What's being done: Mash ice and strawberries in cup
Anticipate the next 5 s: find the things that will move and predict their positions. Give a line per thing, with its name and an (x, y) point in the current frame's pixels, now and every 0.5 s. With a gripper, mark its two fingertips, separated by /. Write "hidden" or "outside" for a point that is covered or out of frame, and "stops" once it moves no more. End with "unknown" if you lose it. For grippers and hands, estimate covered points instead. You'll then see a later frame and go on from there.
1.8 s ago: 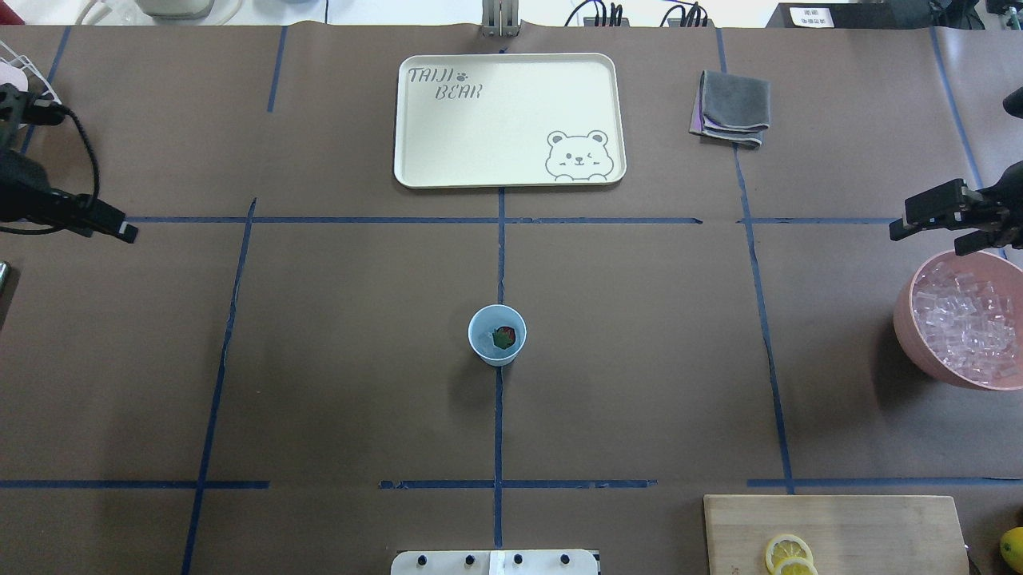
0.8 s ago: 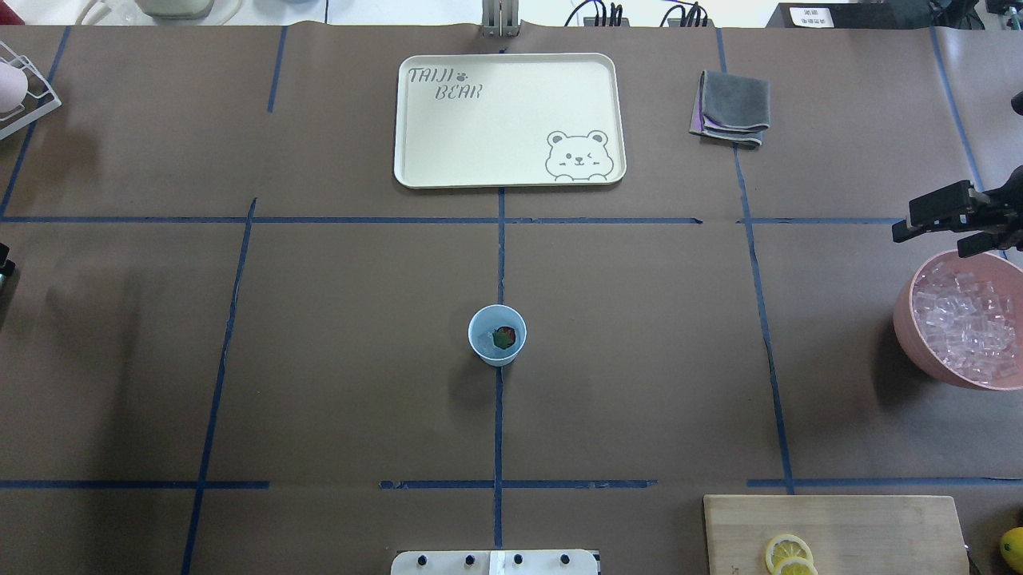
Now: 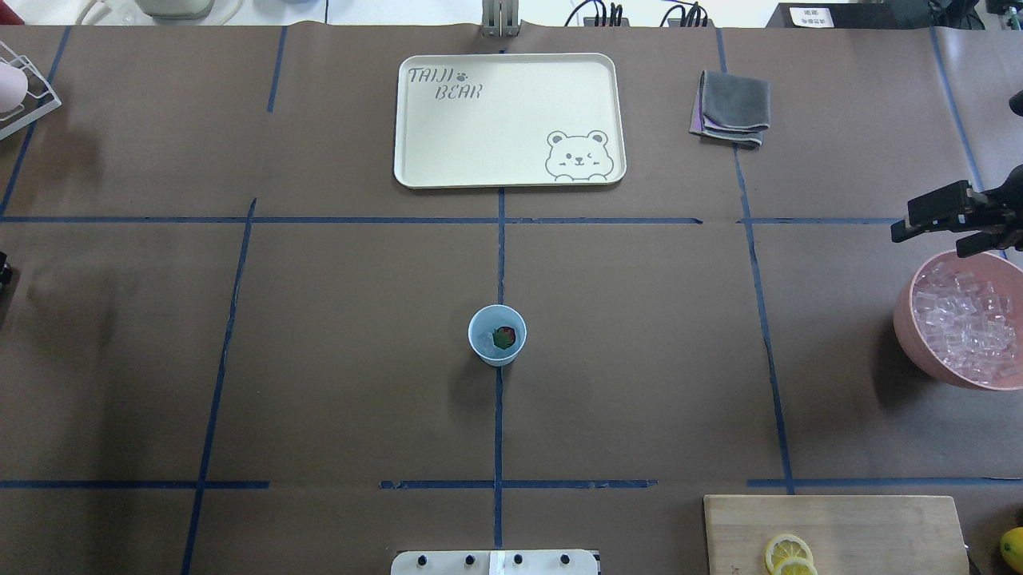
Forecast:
steel muddler with black tip: (2, 287) (2, 287) (2, 287) (2, 287) (35, 299) (183, 295) (362, 287) (483, 286) (524, 287) (522, 285) (521, 295)
robot's left gripper: outside/(6, 279) outside/(10, 281) outside/(17, 284) outside/(7, 287) (44, 267)/(59, 268) (195, 221)/(207, 225) (400, 227)/(413, 237) (517, 237)/(533, 252) (544, 236)/(561, 254) (535, 233)/(551, 250) (534, 247)/(550, 264)

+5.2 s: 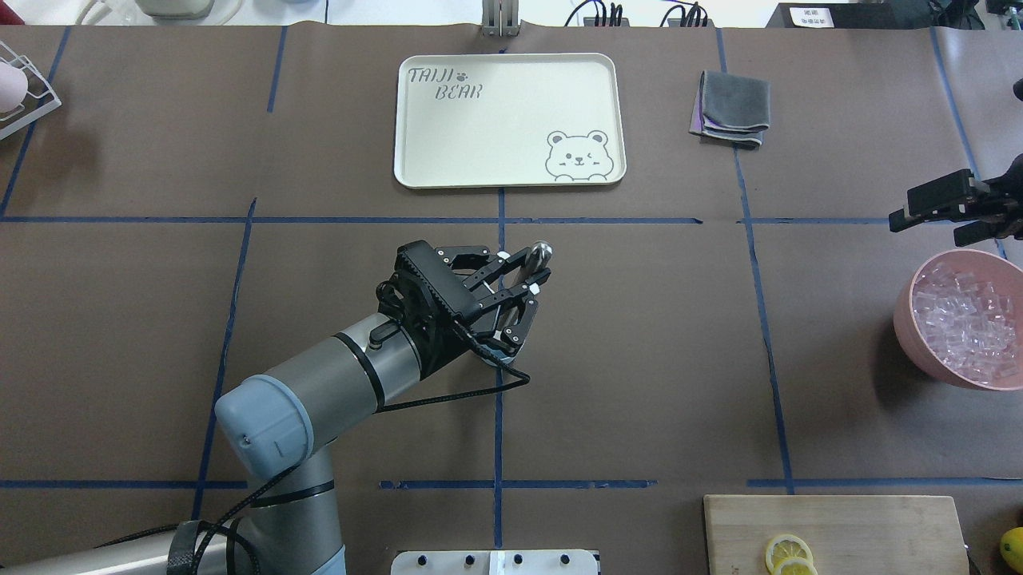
steel muddler with black tip: (521, 299) (512, 305) (508, 309) (510, 299) (513, 276) (467, 223) (376, 191) (261, 198) (121, 228) (22, 276) hidden
robot's left gripper: (532, 255)/(547, 272) (516, 272)/(530, 288) (515, 276)/(529, 292) (521, 271)/(536, 288) (530, 230)/(547, 248) (483, 169)/(501, 186) (391, 134)/(408, 149) (285, 148)/(301, 162) (135, 170)/(152, 180) (25, 244)/(44, 252) outside/(3, 277)

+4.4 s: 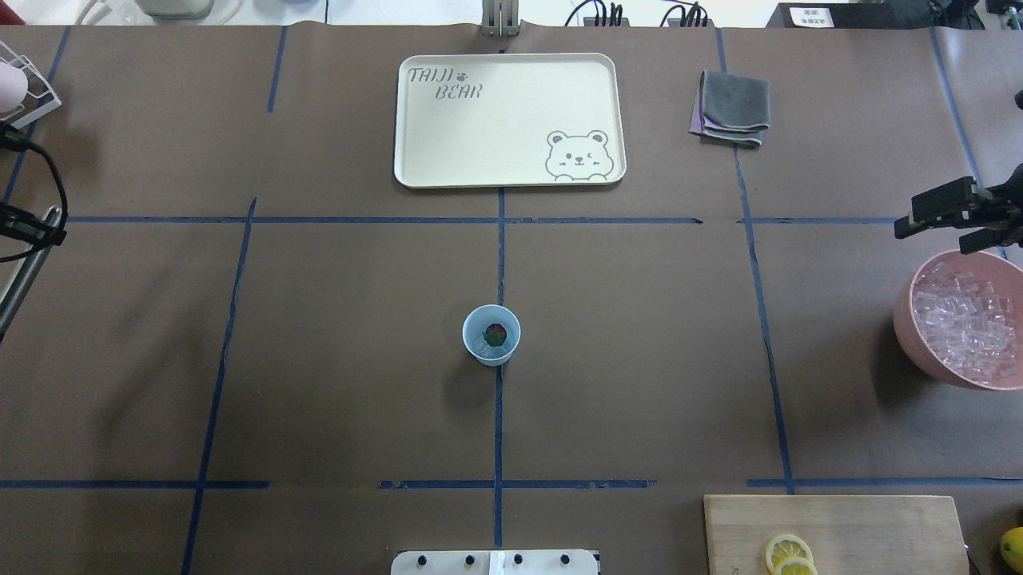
steel muddler with black tip: (22, 276) hidden hidden hidden hidden hidden (1, 298) (2, 309) stops
robot's left gripper: (44, 227)/(63, 235) outside/(8, 273) outside outside outside outside/(0, 291) outside/(11, 296) outside/(16, 298) outside/(42, 294) outside/(11, 266) outside
robot's right gripper: (898, 232)/(960, 246) (899, 233)/(961, 247) (899, 233)/(961, 247) (899, 233)/(961, 247) (899, 233)/(961, 247) (899, 233)/(961, 247) (899, 233)/(961, 247) (899, 233)/(961, 247) (899, 233)/(961, 247) (919, 240)/(981, 253) (1016, 258)/outside

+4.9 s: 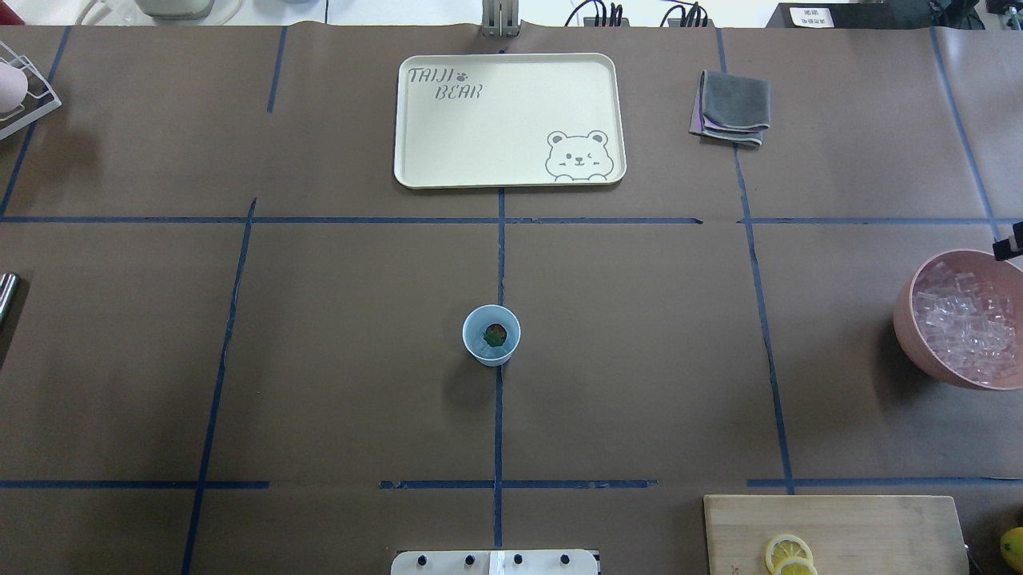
robot's right gripper: (1000, 253)/outside outside outside outside outside outside outside outside outside outside outside

